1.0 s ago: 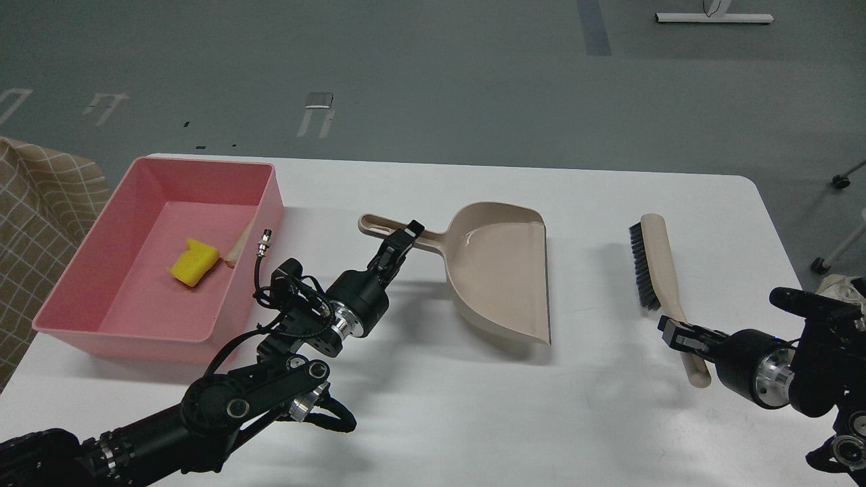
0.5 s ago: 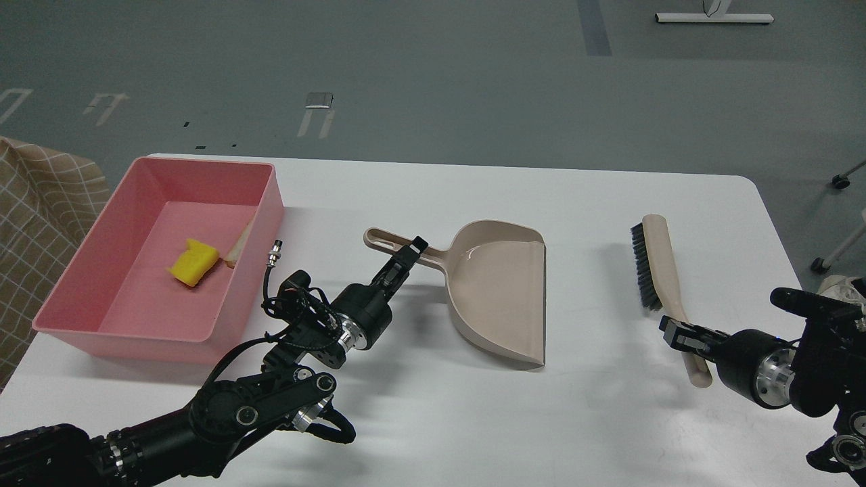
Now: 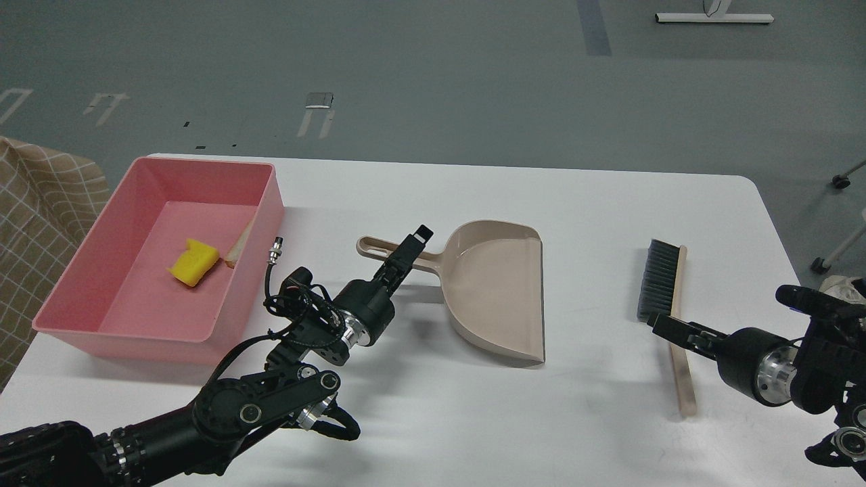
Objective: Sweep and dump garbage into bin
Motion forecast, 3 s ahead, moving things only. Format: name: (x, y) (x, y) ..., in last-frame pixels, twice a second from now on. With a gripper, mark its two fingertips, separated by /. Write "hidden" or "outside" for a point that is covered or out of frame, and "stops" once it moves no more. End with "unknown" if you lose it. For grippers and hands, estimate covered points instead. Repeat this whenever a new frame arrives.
robot's left gripper: (430, 228)/(411, 257) (441, 267)/(411, 280) (385, 248)/(355, 259) (356, 241)/(325, 249) (365, 225)/(335, 233) (336, 74)/(315, 101) outside/(396, 37)
robot's right gripper: (649, 319)/(696, 336) (658, 309)/(705, 327) (672, 295)/(719, 315) (672, 281)/(718, 301) (671, 279)/(716, 300) (699, 138)/(721, 180) outside/(673, 56)

